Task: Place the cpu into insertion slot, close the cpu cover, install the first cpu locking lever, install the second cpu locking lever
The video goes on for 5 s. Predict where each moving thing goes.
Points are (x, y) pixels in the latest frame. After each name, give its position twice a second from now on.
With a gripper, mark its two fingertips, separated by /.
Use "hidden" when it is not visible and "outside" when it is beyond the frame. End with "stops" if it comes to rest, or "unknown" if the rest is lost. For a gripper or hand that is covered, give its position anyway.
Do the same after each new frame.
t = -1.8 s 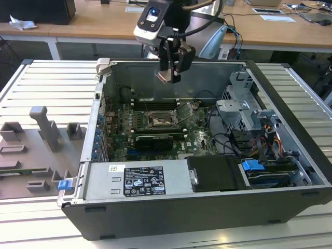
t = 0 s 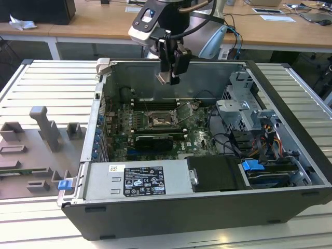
silver CPU chip: (167, 78) (166, 82) (166, 85) (166, 89) (166, 93) (165, 94) (165, 95) (165, 97) (165, 99) (165, 101) (164, 104)
gripper: (173, 86)/(165, 75) (172, 89)/(165, 78) (171, 94)/(166, 83) (170, 98)/(167, 87) (170, 101)/(167, 90) (169, 103)/(167, 91) (169, 103)/(167, 92) (169, 105)/(167, 94) (169, 107)/(166, 96) (169, 109)/(166, 98) (168, 112)/(166, 100)

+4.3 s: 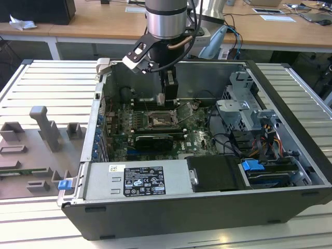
silver CPU chip: (165, 100) (164, 102) (164, 105) (163, 108) (162, 110) (162, 112) (162, 114) (161, 116) stops
gripper: (169, 108)/(166, 96) (168, 111)/(166, 99) (167, 113)/(165, 102) (166, 116)/(164, 104) (166, 118)/(164, 107) (166, 120)/(164, 109) (165, 121)/(164, 110) (165, 122)/(163, 111) (164, 124)/(162, 113) stops

